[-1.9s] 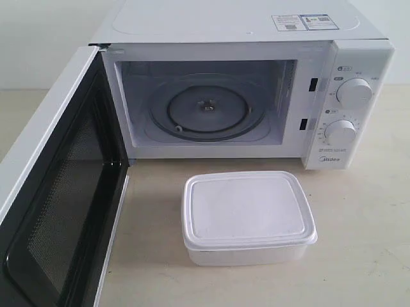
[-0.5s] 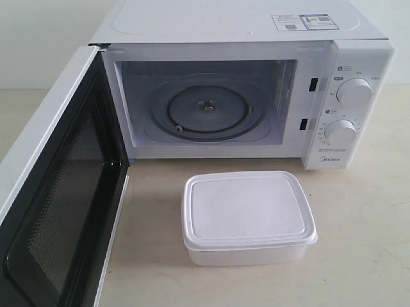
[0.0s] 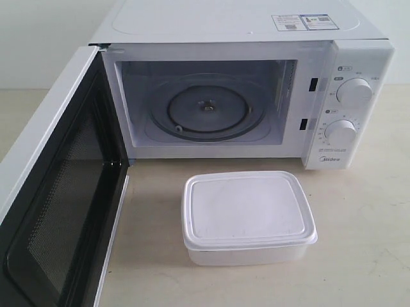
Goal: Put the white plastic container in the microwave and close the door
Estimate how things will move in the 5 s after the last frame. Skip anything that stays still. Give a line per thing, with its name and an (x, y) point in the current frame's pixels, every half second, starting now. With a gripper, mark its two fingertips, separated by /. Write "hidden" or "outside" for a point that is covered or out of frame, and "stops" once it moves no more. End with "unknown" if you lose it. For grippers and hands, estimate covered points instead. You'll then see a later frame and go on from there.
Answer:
robot's right gripper: outside outside outside (305, 35)/(318, 53) (304, 103)/(314, 118) (287, 139)/(302, 142) (292, 131)/(302, 136) (313, 86)/(313, 86) (319, 176)/(319, 176) (288, 179)/(288, 179) (263, 213)/(263, 213)

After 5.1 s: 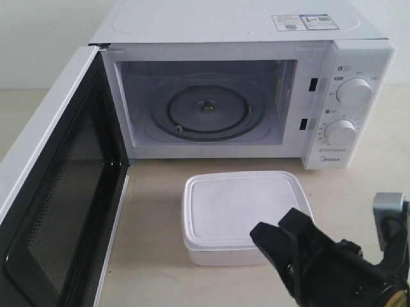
white plastic container: (248, 217) (248, 217) (248, 217) (248, 217) (247, 213) (246, 209) (244, 205) (242, 202) (241, 200) stops
robot's right gripper: (257, 227)/(257, 227) (243, 244)/(251, 268) (247, 229)/(253, 255) (252, 224)/(258, 252) (253, 216)/(255, 244) (254, 211)/(254, 237) (254, 213)/(254, 226) (252, 213)/(252, 226) (252, 215)/(252, 216) (263, 240)/(263, 241) (232, 203)/(232, 236)

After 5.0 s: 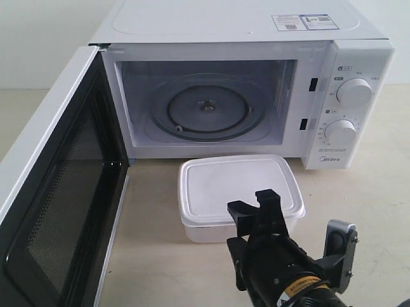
white plastic container: (240, 198) (240, 198) (240, 197) (237, 194) (233, 189) (233, 174) (225, 168) (218, 131) (211, 98) stops
robot's right gripper: (232, 203)/(232, 236) (241, 202)/(239, 230) (246, 204)/(246, 229) (239, 208)/(240, 222) (235, 210)/(235, 212) (240, 198)/(240, 200) (232, 193)/(233, 196) (216, 151)/(217, 153) (214, 108)/(214, 111) (202, 115)/(202, 117) (214, 105)/(214, 108)

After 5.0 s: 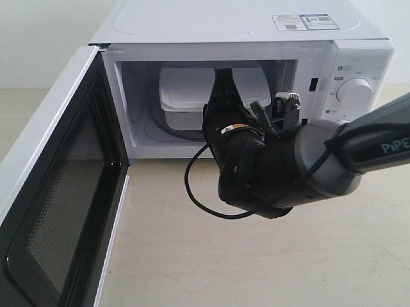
white plastic container: (214, 98) (209, 98) (206, 102) (206, 104) (206, 104) (206, 104) (206, 102) (206, 100) stops
robot's right gripper: (214, 105)/(214, 108) (211, 107)/(212, 110) (200, 87)/(204, 113) (180, 151)/(183, 152) (189, 145)/(189, 145) (199, 131)/(199, 131) (201, 114)/(201, 114) (197, 115)/(197, 115) (204, 124)/(204, 124) (200, 136)/(200, 136) (228, 141)/(228, 141)

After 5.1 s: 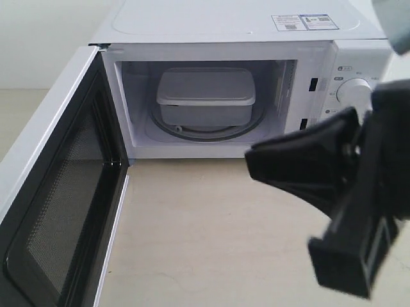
microwave door: (59, 198) (59, 198) (59, 198) (59, 198) (59, 198) (59, 198) (59, 198) (56, 198) (58, 198) (64, 199) (91, 203)
robot's left gripper: outside outside outside outside outside outside outside outside outside outside (45, 224)/(46, 225)
robot's right gripper: (250, 161)/(250, 161) (358, 203)/(358, 203) (384, 210)/(384, 210) (400, 231)/(400, 231) (380, 216)/(380, 216) (380, 217)/(380, 217) (380, 217)/(380, 217) (380, 217)/(380, 217) (376, 212)/(376, 212) outside outside

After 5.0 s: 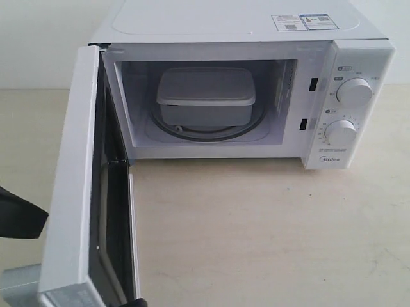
microwave door: (91, 203) (142, 190) (201, 163) (214, 145) (215, 142) (215, 143) (214, 140) (213, 128) (211, 122) (210, 116) (209, 113)
robot's left gripper: (45, 224)/(46, 225) (109, 223)/(111, 224) (192, 153)/(194, 154) (185, 146)/(188, 147) (126, 100)/(128, 101) (67, 75)/(69, 77) (77, 104)/(79, 107) (78, 103)/(80, 105) (82, 99)/(83, 101) stops
robot's right gripper: outside outside outside (385, 127)/(385, 127) (272, 141)/(272, 141) (247, 125)/(247, 125) (275, 111)/(275, 111) (311, 82)/(311, 82) (302, 82)/(302, 82) (299, 72)/(299, 72) (298, 55)/(298, 55)

